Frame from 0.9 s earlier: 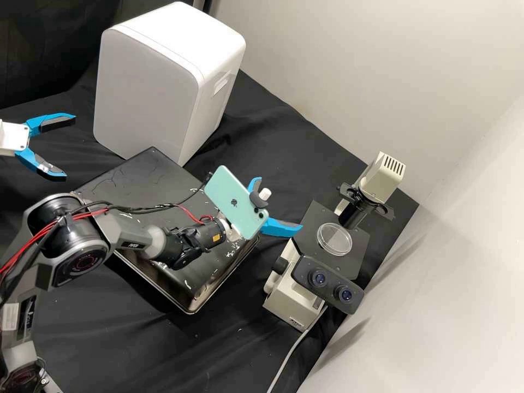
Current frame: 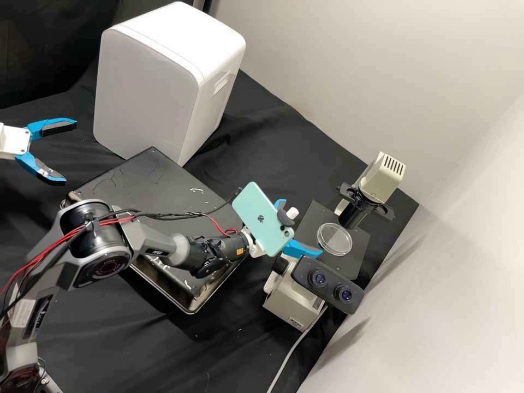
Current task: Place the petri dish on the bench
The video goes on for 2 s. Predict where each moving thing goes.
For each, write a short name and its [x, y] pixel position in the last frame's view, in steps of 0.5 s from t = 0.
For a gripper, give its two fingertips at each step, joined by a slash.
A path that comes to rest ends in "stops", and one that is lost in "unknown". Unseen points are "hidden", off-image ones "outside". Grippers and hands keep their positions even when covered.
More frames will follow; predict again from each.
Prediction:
right gripper: [286, 200]/[323, 252] [299, 205]/[335, 259] [310, 206]/[345, 258] [320, 207]/[353, 258] [328, 210]/[361, 262]

